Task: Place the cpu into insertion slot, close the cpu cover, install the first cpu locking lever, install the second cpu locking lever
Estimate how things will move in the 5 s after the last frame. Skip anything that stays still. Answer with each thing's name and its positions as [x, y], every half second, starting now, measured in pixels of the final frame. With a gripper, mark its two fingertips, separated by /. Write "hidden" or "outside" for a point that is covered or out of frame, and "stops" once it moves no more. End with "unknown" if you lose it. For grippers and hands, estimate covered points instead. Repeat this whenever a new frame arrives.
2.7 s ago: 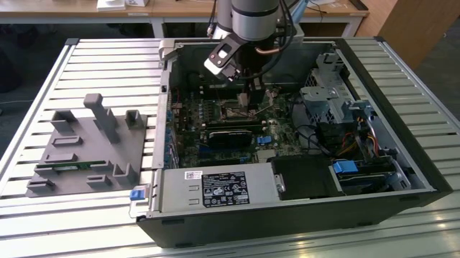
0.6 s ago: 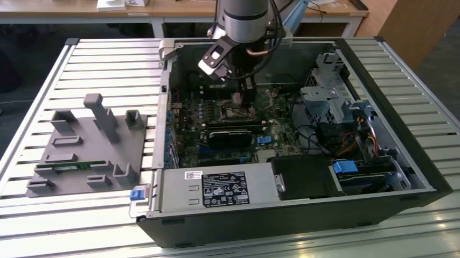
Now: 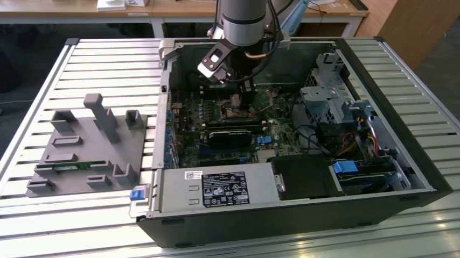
gripper: [243, 113]/[241, 100] [242, 113]/[240, 100] [241, 114]/[238, 101] [240, 116]/[237, 103] [239, 117]/[237, 104] [239, 117]/[236, 105] stops

